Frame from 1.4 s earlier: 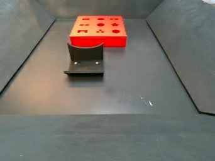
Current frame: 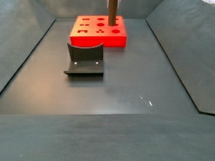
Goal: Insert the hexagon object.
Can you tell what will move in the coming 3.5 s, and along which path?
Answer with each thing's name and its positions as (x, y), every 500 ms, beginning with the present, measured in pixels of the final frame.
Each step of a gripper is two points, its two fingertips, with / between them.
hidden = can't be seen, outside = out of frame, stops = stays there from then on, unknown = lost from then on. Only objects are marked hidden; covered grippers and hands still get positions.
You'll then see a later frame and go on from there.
brown hexagonal peg: (113, 11) (114, 18) (118, 19) (117, 19) (120, 20) (121, 23) (122, 26) (123, 28)
red block with shaped holes: (99, 31) (99, 31) (99, 31) (99, 31) (101, 31) (102, 31) (104, 31) (105, 30)
robot gripper: (108, 8)/(118, 8) (110, 15)/(120, 15) (113, 16)/(123, 16) (112, 16)/(122, 17) (116, 17)/(125, 18) (117, 20)/(126, 21) (118, 24)/(127, 24) (119, 26)/(127, 27)

